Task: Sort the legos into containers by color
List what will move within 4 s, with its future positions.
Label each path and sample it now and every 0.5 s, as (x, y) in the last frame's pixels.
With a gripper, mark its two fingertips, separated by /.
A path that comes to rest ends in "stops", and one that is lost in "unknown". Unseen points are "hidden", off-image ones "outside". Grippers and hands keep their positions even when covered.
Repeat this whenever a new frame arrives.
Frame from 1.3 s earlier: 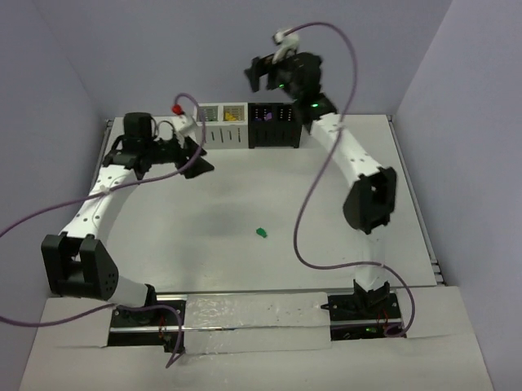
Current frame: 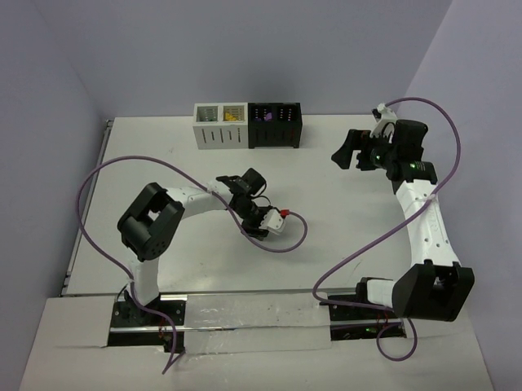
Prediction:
robot's left gripper: (268, 229)/(263, 241) (265, 232)/(263, 236) (234, 138)/(236, 142) (195, 75)/(199, 76) (200, 93)/(204, 92) (202, 101)/(205, 101) (201, 104)/(209, 103) (196, 101)/(216, 101) (157, 126)/(183, 126)
robot's right gripper: (333, 157)/(356, 156) (332, 158)/(356, 158) (330, 157)/(352, 157) (329, 157)/(350, 159) (327, 158)/(349, 160) (327, 158)/(348, 160) (326, 159)/(347, 161) (325, 157)/(346, 159) (311, 154)/(336, 152)

